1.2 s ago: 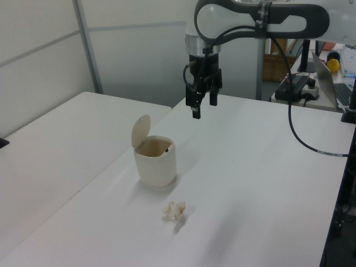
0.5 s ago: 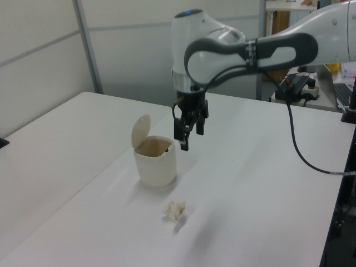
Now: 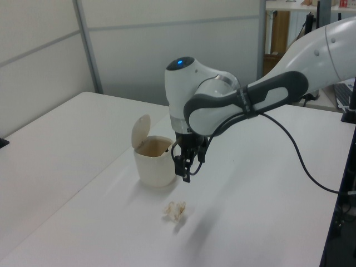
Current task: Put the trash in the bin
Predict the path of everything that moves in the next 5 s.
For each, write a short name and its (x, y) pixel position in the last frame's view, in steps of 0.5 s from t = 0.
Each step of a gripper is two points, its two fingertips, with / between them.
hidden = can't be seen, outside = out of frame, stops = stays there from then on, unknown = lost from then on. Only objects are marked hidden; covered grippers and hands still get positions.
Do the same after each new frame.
crumpled white paper: (175, 211) (175, 211) (175, 211) (174, 212) (169, 207) (156, 180) (153, 145) (158, 141) (156, 151) hidden hidden
gripper: (201, 161)/(187, 179) (196, 182)/(183, 202) (190, 193)/(176, 214) (187, 206)/(174, 226) (177, 210)/(171, 219) (160, 186)/(153, 193) (154, 139)/(146, 144) (170, 135)/(161, 140) (170, 132)/(151, 143) (180, 130)/(160, 145) (216, 103)/(201, 117)

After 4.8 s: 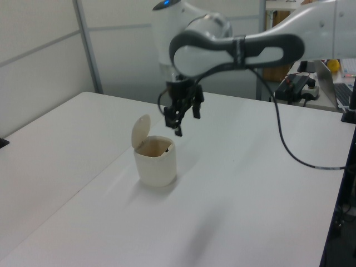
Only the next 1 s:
gripper: (198, 117)/(181, 134) (233, 92)/(219, 105) (239, 95)/(225, 107)

